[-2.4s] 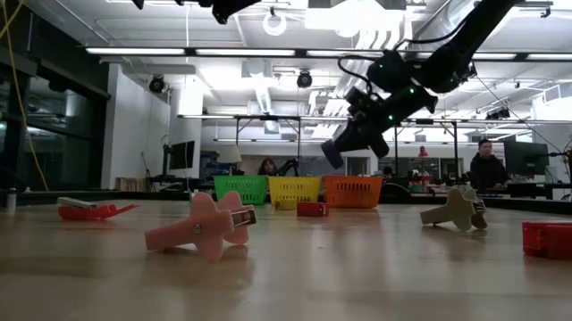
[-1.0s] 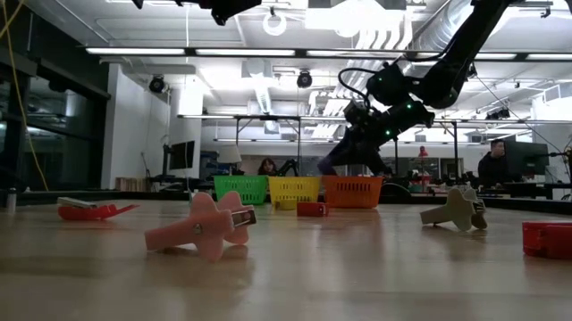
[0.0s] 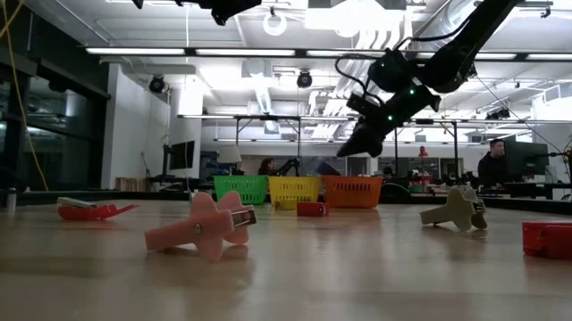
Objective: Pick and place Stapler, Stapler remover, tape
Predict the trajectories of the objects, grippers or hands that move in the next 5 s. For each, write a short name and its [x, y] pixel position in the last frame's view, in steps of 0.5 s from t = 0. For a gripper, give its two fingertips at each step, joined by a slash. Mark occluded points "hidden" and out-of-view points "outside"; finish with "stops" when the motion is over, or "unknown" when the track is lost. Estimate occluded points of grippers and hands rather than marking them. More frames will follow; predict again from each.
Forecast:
robot's left gripper: outside outside outside [261, 3]/outside [261, 4]/outside [261, 4]/outside [260, 6]/outside [260, 6]/outside [260, 7]/outside [260, 6]/outside [258, 16]/outside
robot's right gripper: [337, 156]/[338, 154] [344, 168]/[344, 168] [339, 177]/[339, 177] [336, 173]/[336, 173] [337, 181]/[337, 181] [338, 169]/[338, 169] [328, 156]/[328, 156] [323, 153]/[323, 153] [333, 176]/[333, 176] [327, 145]/[327, 145] [330, 145]/[331, 145]

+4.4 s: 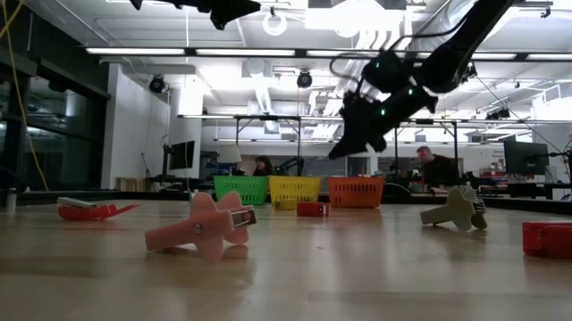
robot's left gripper: [260, 6]/outside [258, 13]/outside [256, 16]/[248, 1] [251, 20]/[239, 5] [248, 18]/[233, 2] [246, 11]/outside stops
robot's right gripper: [329, 157]/[329, 157] [324, 138]/[324, 138] [358, 132]/[363, 141] [390, 124]/[407, 148] [361, 86]/[375, 117] [357, 78]/[375, 106] [390, 118]/[413, 131] [436, 163]/[467, 171] [439, 183]/[472, 192] [447, 202]/[475, 206] [457, 216]/[480, 217]

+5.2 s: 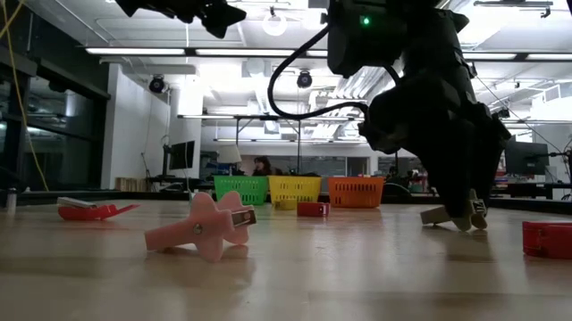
beige flower-shaped staple remover: [456, 210] [452, 208] [416, 179] [336, 118] [281, 49] [260, 10] hidden hidden hidden [256, 55] [248, 105]
robot's left gripper: [244, 15]/outside [244, 15]/outside [244, 15]/outside [248, 17]/[231, 1] [256, 14]/[246, 1] [260, 9]/outside [261, 1]/outside outside outside [266, 61]/[268, 60] [249, 139]/[253, 138]
robot's right gripper: [462, 215]/[481, 217] [469, 216]/[477, 216] [417, 182]/[425, 186] [338, 121]/[342, 124] [275, 49]/[277, 53] [266, 13]/[267, 15] [258, 7]/[259, 9] [258, 6]/[258, 9] [262, 7]/[264, 12] [314, 22]/[321, 25] [346, 43]/[355, 43]

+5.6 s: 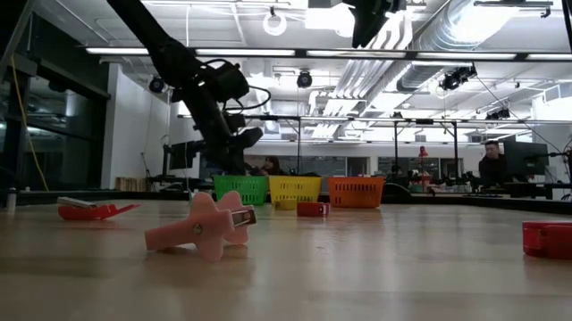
robot's left gripper: [238, 175]/[244, 174] [233, 171]/[252, 168] [215, 152]/[234, 153] [191, 152]/[212, 158] [178, 170]/[206, 175] [175, 197]/[206, 202] [177, 208]/[206, 213] [186, 215]/[194, 218] [176, 218]/[176, 218] [161, 208]/[161, 208] [160, 205]/[178, 210]
robot's right gripper: [355, 49]/[363, 48] [354, 48]/[361, 48] [356, 49]/[362, 49] [362, 40]/[369, 41] [376, 27]/[384, 28] [376, 25]/[384, 26] [375, 25]/[383, 25] [375, 25]/[382, 25] [375, 25]/[381, 25] stops

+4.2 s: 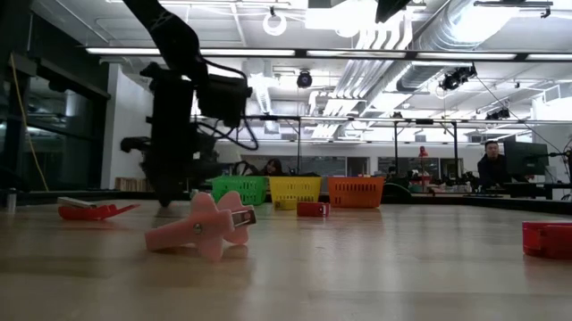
robot's left gripper: [156, 209]/[156, 209] [165, 207]/[169, 209] [165, 196]/[185, 202] [178, 157]/[195, 160] [195, 95]/[205, 96] [188, 66]/[194, 66] [183, 66]/[188, 65] stops
robot's right gripper: [375, 25]/[381, 25] [375, 25]/[381, 25] [371, 24]/[377, 26] [355, 39]/[361, 46] [281, 71]/[293, 82] [213, 131]/[233, 137] [188, 177]/[211, 178] [202, 194]/[225, 196] [198, 204]/[221, 207] stops

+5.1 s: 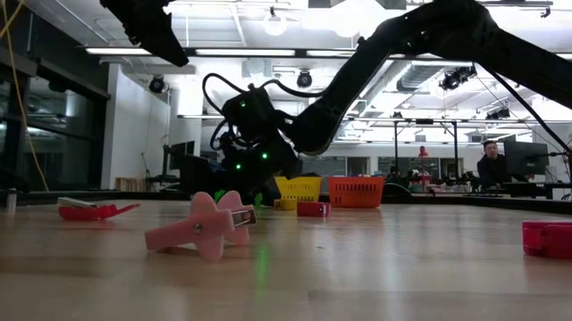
mint green staple remover: hidden hidden [208, 176] [243, 153] [248, 154] [245, 153] hidden hidden hidden hidden hidden
robot's left gripper: [183, 66]/[187, 64] [183, 66]/[187, 64] [184, 64]/[188, 62] [184, 48]/[188, 45] [184, 48]/[188, 44] stops
robot's right gripper: [201, 208]/[221, 211] [197, 209]/[205, 210] [191, 143]/[199, 146] [249, 155]/[254, 157] [241, 143]/[245, 145] [241, 149]/[247, 152] [237, 146]/[250, 154] [267, 131]/[277, 136] [315, 154]/[305, 153] [303, 180]/[290, 176] [296, 198]/[281, 193]

